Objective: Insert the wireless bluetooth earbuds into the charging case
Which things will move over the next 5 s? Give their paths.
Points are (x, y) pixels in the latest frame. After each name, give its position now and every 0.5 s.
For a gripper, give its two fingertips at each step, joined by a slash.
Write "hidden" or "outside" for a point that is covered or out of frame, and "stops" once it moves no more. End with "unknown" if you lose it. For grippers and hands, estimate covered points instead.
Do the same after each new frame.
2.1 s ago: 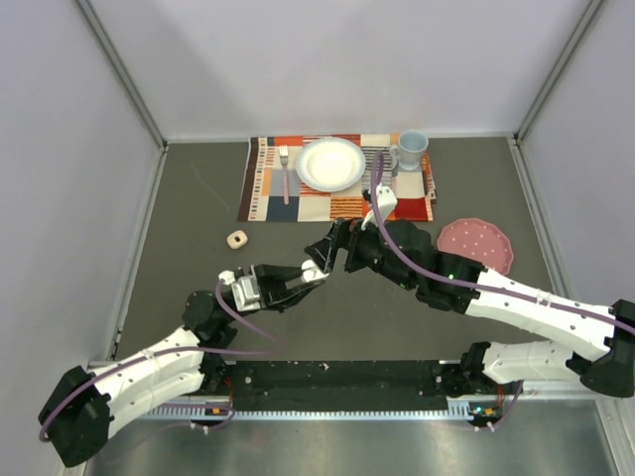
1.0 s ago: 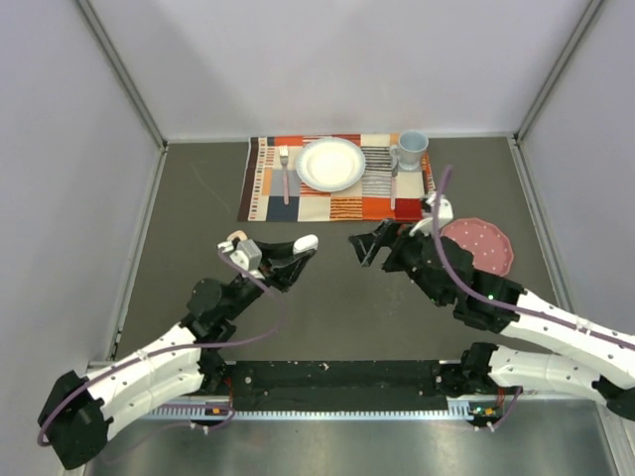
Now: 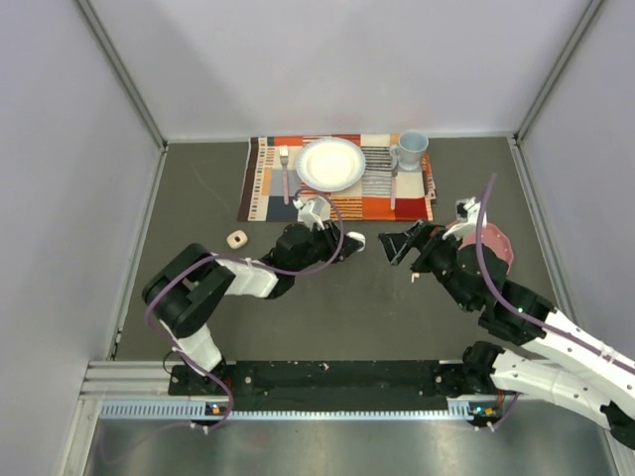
white charging case: (355, 241) (351, 246) (346, 252) stops
robot's left gripper: (357, 243)/(362, 242) (350, 250)/(356, 248) (347, 254)/(353, 251) (344, 255)/(351, 251) (336, 254)/(346, 248) (316, 242)/(330, 238) (268, 233)/(292, 228) (218, 249)/(241, 238) (206, 258)/(228, 245) (185, 259)/(207, 243) (183, 258)/(206, 242)
robot's right gripper: (381, 233)/(411, 235) (383, 232)/(414, 235) (383, 232)/(414, 235) (383, 232)/(414, 235) (383, 232)/(415, 235) (380, 234)/(412, 236) (362, 243)/(394, 233) (327, 257)/(346, 227) (266, 252)/(265, 219) (239, 260)/(235, 234) (224, 251)/(228, 231)

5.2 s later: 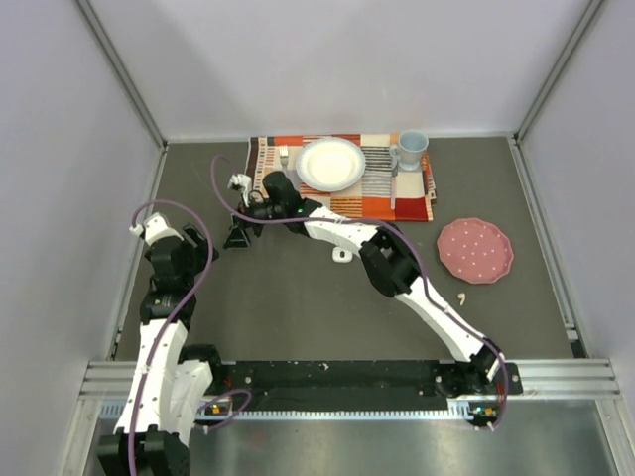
beige charging case: hidden hidden hidden hidden (238, 241) hidden hidden (259, 216) (277, 227) (311, 248) (327, 257)
robot's left gripper: (185, 258)/(208, 242) (196, 257)/(222, 245) (219, 230)/(244, 235) (223, 234)/(244, 244) (224, 227)/(242, 240) (229, 236)/(245, 249) (233, 237)/(244, 246) (244, 213)/(256, 225) (279, 224)/(290, 240) (322, 251)/(329, 269) (322, 249)/(331, 266)
robot's right gripper: (222, 250)/(229, 234) (243, 229)/(252, 204) (286, 239)/(293, 204) (301, 236)/(315, 203) (304, 238)/(320, 208) (304, 239)/(321, 210) (304, 235)/(323, 208) (326, 209)/(351, 204) (338, 235)/(351, 233) (330, 253)/(346, 248) (329, 255)/(342, 253)

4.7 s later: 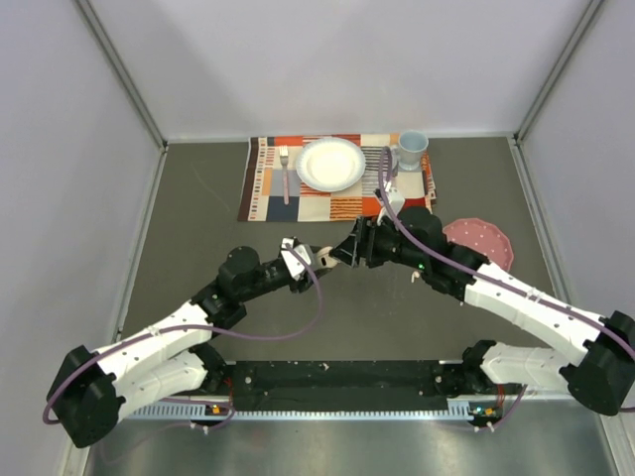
beige charging case: (327, 258) (326, 256) (325, 257) (327, 257) (330, 250) (340, 247) (346, 249) (348, 251) (345, 254) stops
robot's left gripper: (322, 250)/(331, 268) (323, 249)/(332, 266) (323, 251)/(331, 268) (324, 250)/(333, 268) (323, 244)/(335, 268) (308, 233)/(328, 259) (320, 229)/(333, 255) (334, 241)/(337, 271) (335, 245)/(336, 269) (338, 249)/(338, 266) (340, 253)/(340, 264)
robot's right gripper: (331, 253)/(347, 249) (326, 259)/(339, 258) (326, 258)/(330, 257) (328, 257)/(332, 256) (331, 249)/(335, 248) (341, 245)/(344, 243) (348, 249)/(351, 246) (351, 251)/(353, 247) (347, 256)/(348, 251) stops

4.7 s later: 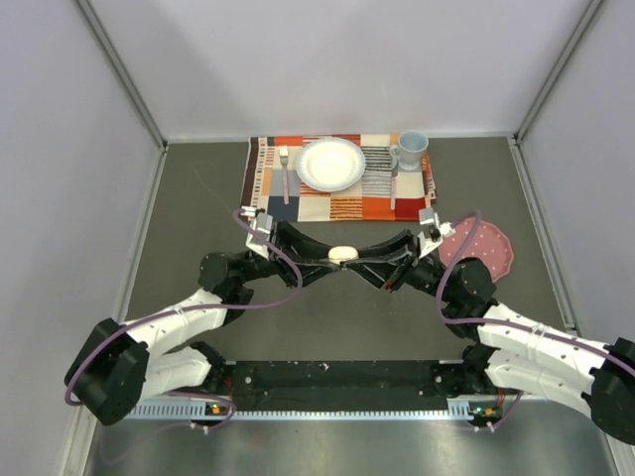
beige charging case: (343, 256) (342, 255) (341, 255) (340, 255) (335, 256) (328, 258) stops
robot's left gripper: (340, 251)/(340, 265) (340, 253)/(340, 264) (341, 251)/(340, 264) (341, 253)/(341, 262) (331, 251)/(333, 261) (324, 252)/(328, 262) (324, 252)/(328, 262) (327, 254)/(331, 264) (327, 254)/(331, 263) (327, 253)/(331, 262) (324, 249)/(331, 263)
robot's right gripper: (345, 258)/(346, 253) (345, 258)/(346, 253) (344, 258)/(344, 253) (344, 260)/(346, 250) (348, 242)/(360, 229) (333, 247)/(350, 253) (332, 249)/(341, 255) (329, 249)/(335, 255) stops

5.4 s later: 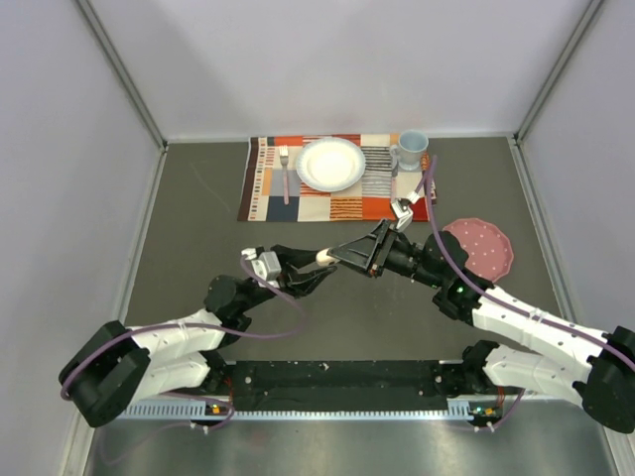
robot's left gripper: (330, 251)/(336, 266) (326, 249)/(333, 264) (329, 251)/(336, 266) (331, 252)/(338, 265) (332, 253)/(337, 263) (332, 253)/(337, 263) (332, 252)/(337, 262) (331, 253)/(336, 263) (315, 243)/(321, 252) (330, 255)/(333, 265) (332, 258)/(335, 269)
robot's right gripper: (330, 252)/(332, 255) (330, 252)/(332, 256) (329, 253)/(332, 257) (328, 254)/(330, 258) (328, 254)/(330, 258) (329, 254)/(330, 259) (328, 253)/(329, 258) (331, 255)/(335, 262) (342, 256)/(355, 247) (342, 264)/(358, 248) (337, 269)/(351, 251)

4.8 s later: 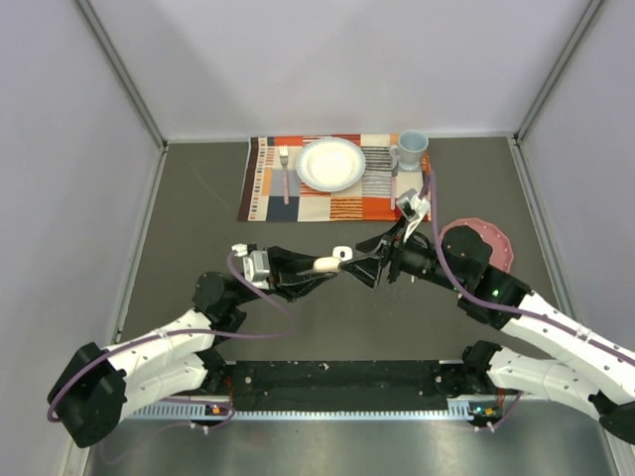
beige charging case: (326, 264) (326, 263) (329, 266) (328, 263) (321, 257) (311, 257) (305, 258) stops
robot's left gripper: (333, 260)/(336, 271) (332, 259)/(335, 270) (335, 264)/(337, 275) (336, 264)/(337, 275) (325, 255)/(328, 266) (313, 255)/(317, 266) stops
robot's right gripper: (340, 263)/(355, 246) (333, 270)/(347, 252) (334, 263)/(349, 246) (338, 255)/(354, 240) (383, 235)/(413, 234) (440, 264)/(467, 277) (447, 280)/(467, 292) (450, 285)/(468, 298) stops

